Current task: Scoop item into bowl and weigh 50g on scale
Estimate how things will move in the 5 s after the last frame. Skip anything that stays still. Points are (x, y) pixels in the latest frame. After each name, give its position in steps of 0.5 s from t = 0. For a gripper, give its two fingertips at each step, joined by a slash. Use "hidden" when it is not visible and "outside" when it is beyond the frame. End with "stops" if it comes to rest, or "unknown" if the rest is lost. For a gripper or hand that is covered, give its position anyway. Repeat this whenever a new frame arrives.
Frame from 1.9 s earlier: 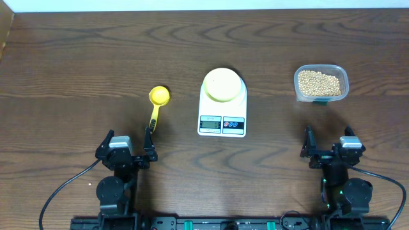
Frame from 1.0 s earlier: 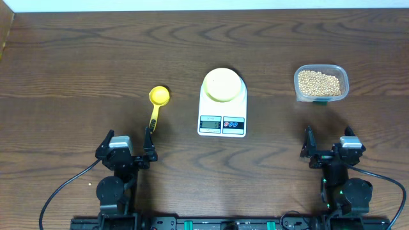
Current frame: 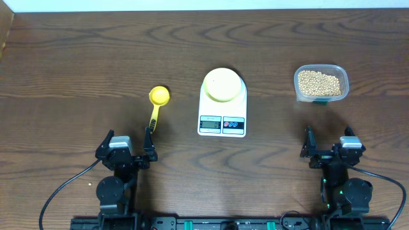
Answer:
robot's left gripper: (114, 130)/(148, 129) (114, 130)/(148, 129) (114, 130)/(148, 129) (114, 130)/(148, 129) (114, 130)/(148, 129) (113, 131)/(147, 128) (115, 126)/(150, 125) (128, 123)/(159, 120) (140, 115)/(155, 113) (143, 113)/(162, 112) (149, 112)/(170, 115)

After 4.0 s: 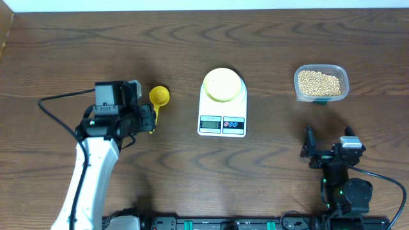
robot's left gripper: (140, 115)/(155, 113) (143, 113)/(162, 112) (149, 112)/(170, 115) (149, 110)/(166, 113) (152, 106)/(163, 108) (155, 106)/(162, 107) (155, 101)/(161, 101) (150, 81)/(155, 80) (147, 98)/(163, 95) (152, 110)/(169, 110) (152, 105)/(162, 105)

